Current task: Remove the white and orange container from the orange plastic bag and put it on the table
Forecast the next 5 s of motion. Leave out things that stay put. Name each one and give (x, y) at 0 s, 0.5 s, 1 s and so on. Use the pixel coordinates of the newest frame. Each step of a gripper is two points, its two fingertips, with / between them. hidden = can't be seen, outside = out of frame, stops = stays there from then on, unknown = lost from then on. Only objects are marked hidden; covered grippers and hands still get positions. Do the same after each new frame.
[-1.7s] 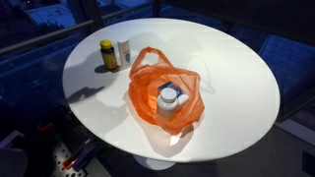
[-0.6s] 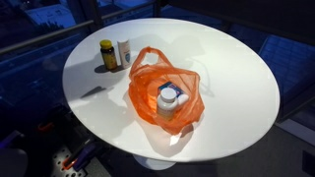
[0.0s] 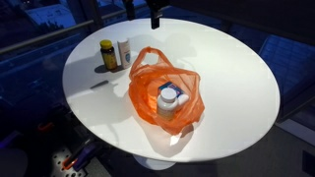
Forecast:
black robot gripper: (131, 19)/(156, 28) (143, 31)/(164, 43) (155, 44)/(173, 59) (159, 52)/(175, 69) (157, 63)/(172, 80) (156, 74)/(171, 91) (157, 80)/(172, 96) (159, 82)/(174, 97) (160, 85)/(175, 101) (163, 92)/(173, 105) (168, 89)/(174, 98)

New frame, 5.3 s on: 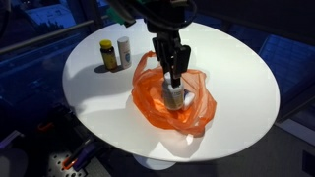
white bottle with orange label: (173, 92) (170, 57) (162, 26) (139, 19) (120, 19) (110, 24) (106, 29) (103, 36) (100, 40) (100, 43) (100, 44)
black robot gripper: (169, 78)/(176, 87) (164, 41)/(172, 49) (154, 8)/(163, 15) (133, 4)/(141, 11) (114, 6)/(121, 12) (104, 11)/(111, 17) (101, 16)/(108, 22) (98, 23)/(104, 28) (96, 29)/(102, 34) (95, 33)/(102, 38) (91, 29)/(104, 33)

